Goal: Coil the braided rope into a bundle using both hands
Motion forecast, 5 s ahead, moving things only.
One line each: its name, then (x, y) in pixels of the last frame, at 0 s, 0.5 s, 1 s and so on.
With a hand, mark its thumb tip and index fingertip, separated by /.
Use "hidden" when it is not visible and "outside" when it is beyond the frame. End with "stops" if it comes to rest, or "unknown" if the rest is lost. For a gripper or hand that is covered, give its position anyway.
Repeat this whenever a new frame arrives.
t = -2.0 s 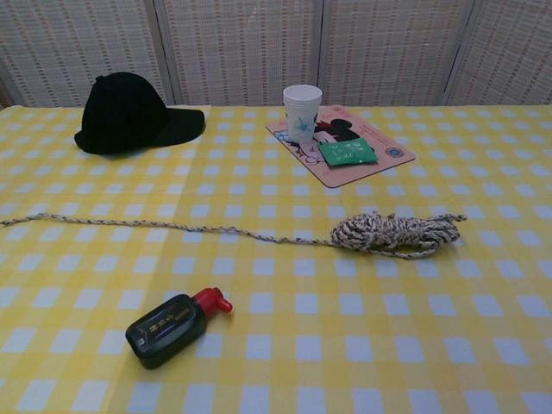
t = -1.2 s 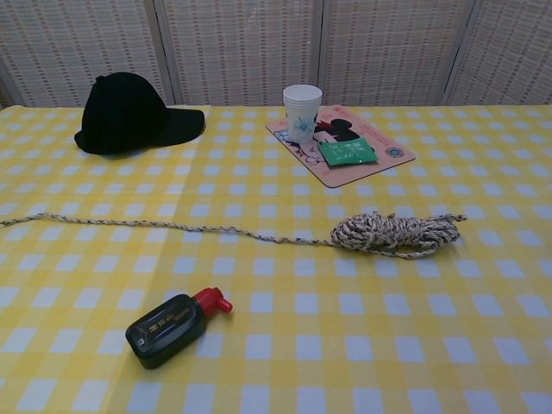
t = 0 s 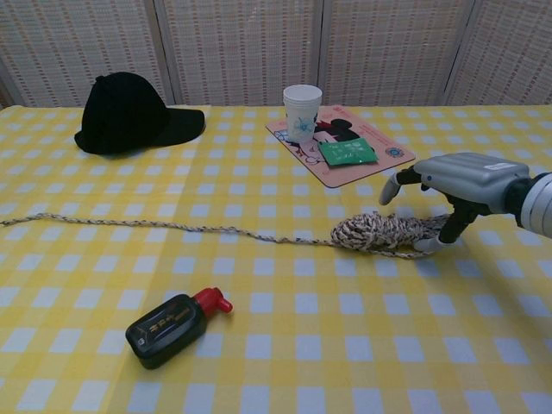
braided rope: (371, 234) (371, 234) (371, 234) (372, 235) (373, 215) (383, 178) (386, 176) (385, 177) (384, 180) stops
left robot hand: outside outside outside outside outside (14, 148)/(31, 122) (73, 187)/(91, 164) (92, 208)/(103, 190) (104, 220)/(111, 204) (108, 225)/(113, 212) (110, 224)/(114, 214)
right robot hand: (414, 247)/(382, 204) (401, 245)/(374, 211) (392, 249)/(371, 219) (392, 248)/(377, 221) (390, 226)/(377, 200) (399, 187)/(386, 161) (399, 185)/(387, 159) (400, 186)/(388, 160) (399, 189)/(387, 162) stops

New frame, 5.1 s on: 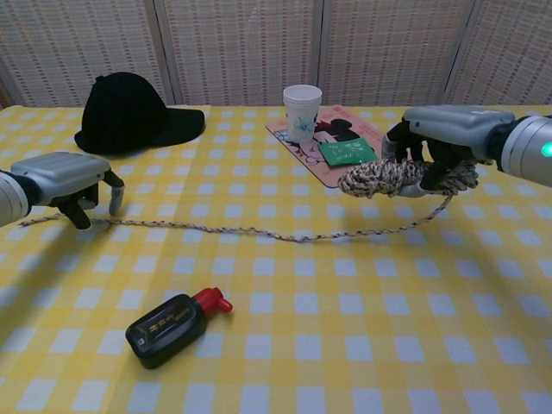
braided rope: (384, 182) (384, 182) (384, 181) (382, 170) (366, 140) (334, 114) (288, 98) (259, 108) (247, 106) (236, 109) (250, 84)
left robot hand: (110, 224)/(114, 215) (111, 224)/(113, 219) (110, 223)/(111, 219) (105, 210)/(103, 206) (103, 159)/(101, 153) (106, 117)/(103, 111) outside outside outside outside outside
right robot hand: (398, 191)/(387, 165) (399, 192)/(388, 166) (399, 191)/(389, 165) (395, 179)/(387, 153) (376, 149)/(372, 119) (342, 123)/(340, 90) (291, 110)/(289, 76) (259, 116)/(255, 83) (244, 116)/(242, 83) (234, 122)/(230, 84) (248, 95)/(245, 47)

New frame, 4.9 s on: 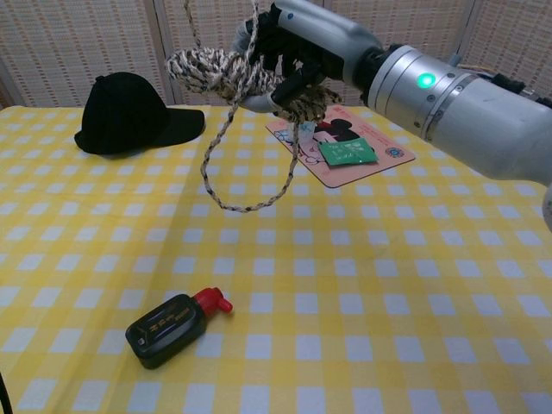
braided rope: (244, 91) (276, 53) (317, 13) (344, 2) (391, 4) (398, 8) (352, 10) (282, 17) (243, 41) (235, 63) (236, 73)
right robot hand: (241, 103)/(237, 55) (275, 66)/(274, 13) (296, 26)/(298, 0) outside outside (382, 0)/(379, 0) (333, 2)/(331, 0) (269, 26)/(269, 0) (235, 55)/(235, 14) (236, 78)/(229, 33) (239, 91)/(229, 41)

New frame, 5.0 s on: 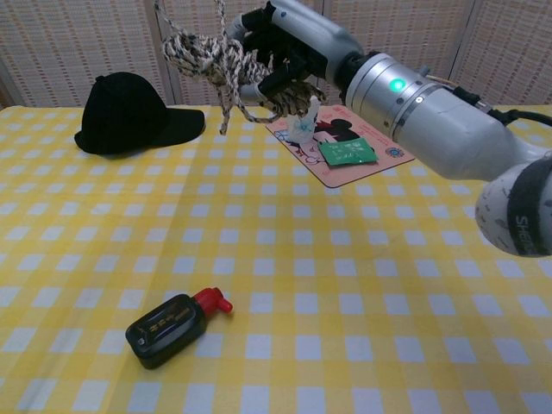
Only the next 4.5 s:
braided rope: (236, 73) (235, 67) (254, 32) (279, 13) (308, 13) (316, 15) (333, 17) (367, 18) (381, 21) (387, 28)
left robot hand: outside outside outside (122, 29)/(123, 22) (108, 47)/(111, 42) (85, 50)/(100, 40) (48, 42)/(67, 19) (0, 30)/(8, 9) outside outside
right robot hand: (239, 91)/(229, 41) (240, 85)/(226, 31) (253, 46)/(243, 0) (256, 10)/(250, 0) outside (293, 0)/(289, 0) (307, 4)/(302, 0) (340, 8)/(335, 0) (364, 16)/(357, 0) (373, 27)/(366, 0)

